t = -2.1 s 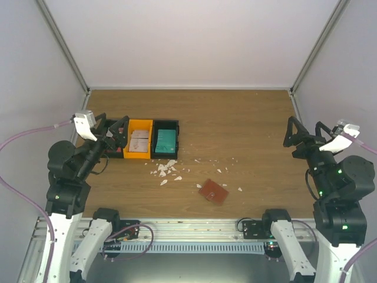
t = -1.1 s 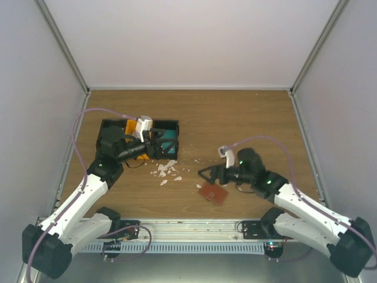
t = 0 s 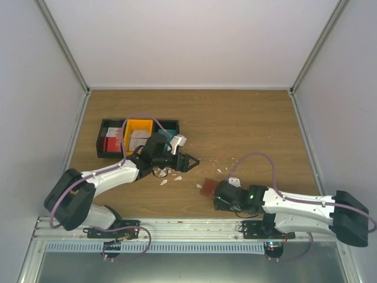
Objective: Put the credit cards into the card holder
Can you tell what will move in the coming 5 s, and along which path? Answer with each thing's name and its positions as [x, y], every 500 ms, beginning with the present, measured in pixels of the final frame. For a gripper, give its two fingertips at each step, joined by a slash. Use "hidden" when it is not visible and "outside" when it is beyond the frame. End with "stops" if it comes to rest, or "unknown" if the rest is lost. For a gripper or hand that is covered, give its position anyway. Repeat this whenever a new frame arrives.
brown leather card holder: [214, 189] [211, 188] [206, 182] [205, 182] [203, 181] [199, 180] [199, 182] [201, 181] [200, 179] stops
robot's left gripper: [187, 158]/[199, 162] [196, 158]/[206, 161] [194, 163]/[203, 165] [195, 169]/[203, 171] [196, 172]/[204, 174] [195, 174]/[200, 175] [193, 178]/[195, 178] [196, 176]/[197, 176] [195, 174]/[196, 174] stops
robot's right gripper: [215, 201]/[230, 203] [216, 185]/[224, 186] [208, 173]/[215, 172] [215, 186]/[222, 186] [209, 186]/[214, 186] [206, 183]/[210, 183] [204, 180]/[210, 180] [204, 175]/[215, 175] [201, 179]/[212, 178] [212, 182]/[220, 181] [207, 181]/[212, 181]

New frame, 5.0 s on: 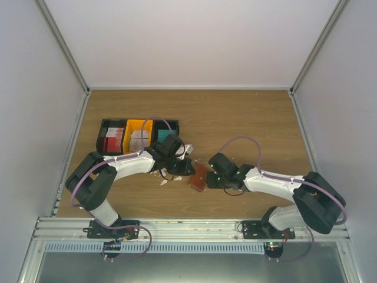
brown leather card holder: [200, 177] [200, 176] [200, 168] [200, 169] [202, 170] stops
robot's left gripper: [194, 172]/[194, 172] [186, 172]/[198, 172] [183, 164]/[196, 164] [186, 164]/[196, 164] [193, 170]/[198, 169] [196, 173]/[201, 173] [194, 173]/[201, 172] [193, 172]/[201, 171] [190, 173]/[199, 172] [190, 175]/[198, 174] [198, 176]/[205, 176]
robot's right gripper: [207, 181]/[211, 181] [213, 175]/[213, 175] [209, 165]/[210, 165] [213, 165]/[214, 165] [222, 166]/[222, 166] [223, 169]/[224, 169] [226, 171]/[226, 171] [226, 173]/[226, 173] [224, 174]/[225, 174] [223, 175]/[224, 175] [221, 175]/[221, 175]

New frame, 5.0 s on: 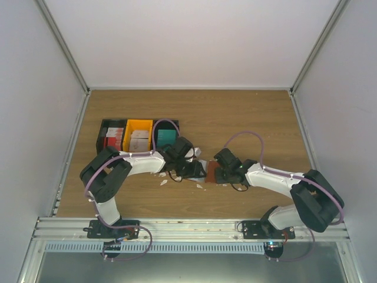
brown leather card holder: [204, 172] [206, 172] [208, 172] [210, 171] [210, 171] [211, 170] [212, 170] [214, 169] [214, 170] stops
robot's left gripper: [198, 176]/[206, 176] [207, 172]/[214, 171] [209, 174]/[214, 173] [211, 174]/[216, 173] [220, 169]/[225, 169] [224, 167]/[227, 166] [223, 168]/[226, 167] [214, 166]/[218, 166] [204, 171]/[210, 171] [199, 171]/[205, 170] [193, 168]/[199, 168]
robot's right gripper: [220, 175]/[221, 175] [221, 172]/[224, 172] [220, 165]/[230, 166] [215, 166]/[229, 167] [226, 160]/[240, 163] [231, 164]/[235, 165] [225, 172]/[226, 172] [227, 173]/[228, 173] [222, 170]/[225, 171] [212, 173]/[222, 172] [210, 175]/[222, 173]

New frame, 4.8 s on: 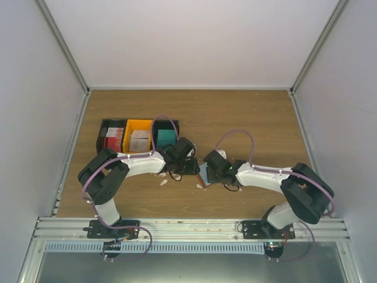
robot's left gripper: [194, 170]/[199, 170] [189, 166]/[195, 165] [184, 166]/[190, 166] [188, 169]/[194, 168] [181, 160]/[187, 159] [170, 140]/[178, 139] [164, 135]/[172, 134] [143, 144]/[153, 140] [139, 157]/[147, 152] [142, 155]/[149, 151] [162, 122]/[171, 127]
robot's right gripper: [209, 174]/[221, 173] [210, 176]/[221, 173] [205, 181]/[214, 179] [200, 167]/[209, 166] [203, 174]/[220, 169] [203, 173]/[219, 169] [200, 158]/[215, 154] [175, 137]/[184, 129] [162, 140]/[166, 135] [163, 143]/[167, 137] [186, 144]/[194, 140]

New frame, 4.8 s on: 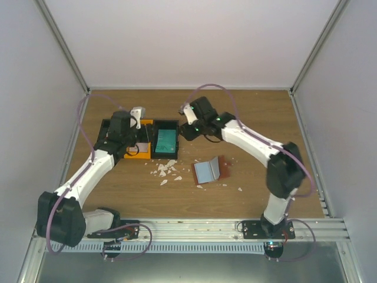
teal credit card: [166, 141] [166, 141] [166, 141] [166, 141] [166, 141] [166, 142] [165, 146] [164, 148] [164, 149] [164, 149] hidden
teal credit card: [166, 141] [166, 141] [166, 141] [166, 141] [166, 141] [166, 142] [165, 146] [164, 148] [164, 149] [164, 149] hidden
robot's left gripper: [149, 128]/[158, 128] [170, 133]/[173, 140] [169, 132]/[170, 139] [168, 135]/[169, 142] [169, 142]/[170, 150] [169, 145]/[169, 149] [168, 149]/[168, 152] [167, 151]/[168, 153] [166, 159]/[167, 161] stops
robot's right gripper: [179, 133]/[187, 128] [199, 164]/[207, 161] [203, 168]/[212, 166] stops

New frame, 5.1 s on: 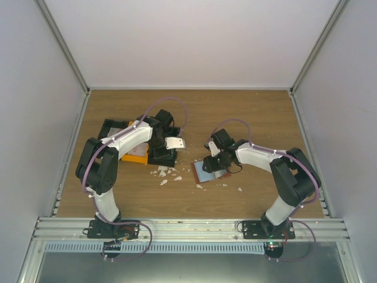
teal credit card: hidden [163, 147] [160, 143] [157, 139] [157, 135] [158, 131] [160, 131] [161, 133] [163, 134] [166, 136] [169, 135]
teal credit card: hidden [163, 147] [160, 143] [157, 139] [157, 135] [158, 131] [160, 131] [161, 133] [162, 134] stops
robot's left gripper: [168, 157]/[168, 157] [167, 145]/[167, 146] [160, 134]/[160, 134] [152, 133]/[152, 133] [151, 130]/[151, 130] [148, 131]/[150, 129] [150, 134]/[152, 132] [153, 137]/[153, 136] [157, 140]/[158, 140] [159, 141]/[159, 141] [155, 138]/[155, 138]
robot's right gripper: [203, 169]/[212, 167] [204, 165]/[213, 163] [192, 146]/[201, 144] [166, 140]/[177, 138] [156, 137]/[162, 137] [159, 135]/[160, 135] [161, 134]/[161, 134] [163, 136]/[163, 136] [163, 138]/[163, 138] [168, 140]/[168, 140] [173, 137]/[173, 137]

